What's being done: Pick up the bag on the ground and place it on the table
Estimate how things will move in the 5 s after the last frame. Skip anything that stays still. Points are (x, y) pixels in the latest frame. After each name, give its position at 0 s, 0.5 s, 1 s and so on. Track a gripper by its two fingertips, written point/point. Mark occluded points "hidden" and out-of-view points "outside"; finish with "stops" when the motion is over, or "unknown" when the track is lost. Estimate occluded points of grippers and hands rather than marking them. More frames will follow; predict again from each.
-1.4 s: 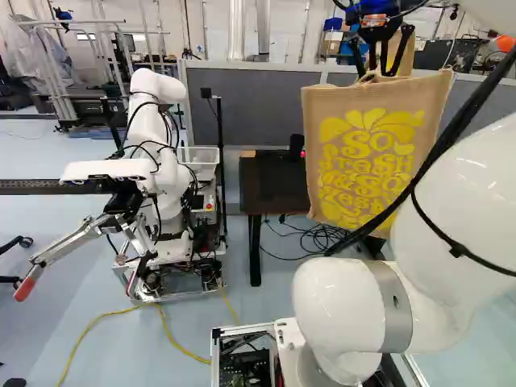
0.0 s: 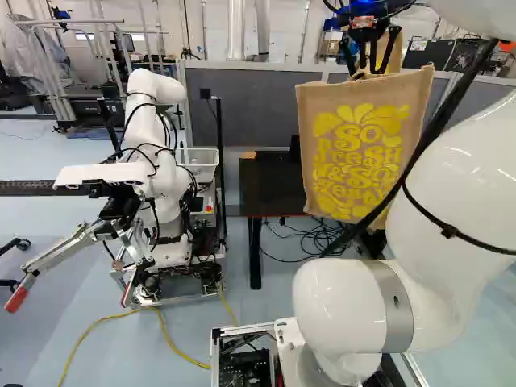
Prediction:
burlap tote bag with yellow print: (361, 144) (348, 148) (335, 152) (322, 156) (316, 161) (312, 167) (305, 169) (302, 171) (303, 174) stops
right gripper: (363, 84)/(371, 84) (352, 95)/(359, 95) (341, 106)/(347, 106) (330, 118)/(335, 118) (326, 127)/(331, 127) (322, 136)/(327, 136) (313, 143)/(318, 143) (307, 147)/(312, 147) (304, 149)/(314, 148) (298, 147)/(320, 146) (292, 144)/(327, 143)

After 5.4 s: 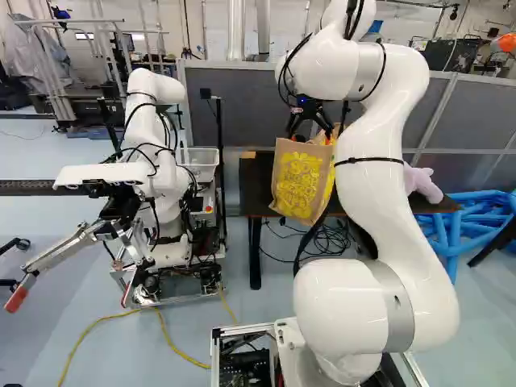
burlap tote bag with yellow print: (306, 176) (306, 176) (306, 176) (306, 176) (306, 176) (305, 172) (302, 163) (297, 152) (294, 145) stops
right gripper: (293, 142)/(329, 141) (295, 139)/(331, 137) (298, 132)/(335, 131) (298, 121)/(335, 122) (298, 115)/(334, 119) stops
left gripper: (9, 311)/(123, 306) (9, 311)/(123, 306) (9, 311)/(123, 306) (9, 311)/(123, 306) (9, 311)/(123, 306) (22, 294)/(130, 291) (56, 250)/(148, 248) (90, 211)/(163, 210) (111, 187)/(173, 188) (119, 178)/(177, 179) (121, 176)/(177, 177)

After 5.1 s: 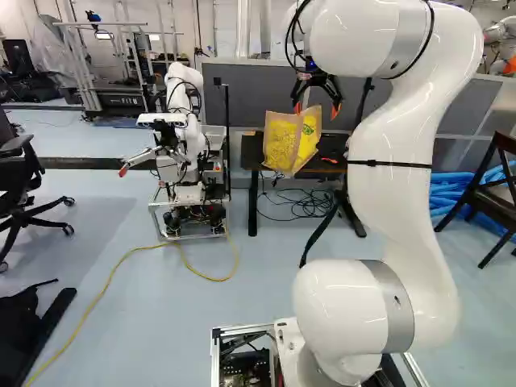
right gripper: (298, 115)/(333, 119) (295, 116)/(330, 121) (291, 119)/(326, 126) (285, 125)/(319, 133) (277, 131)/(313, 140) (269, 137)/(306, 148) (266, 145)/(301, 156) (271, 153)/(304, 164) (280, 162)/(312, 172) (287, 169)/(319, 180) (292, 176)/(325, 187)

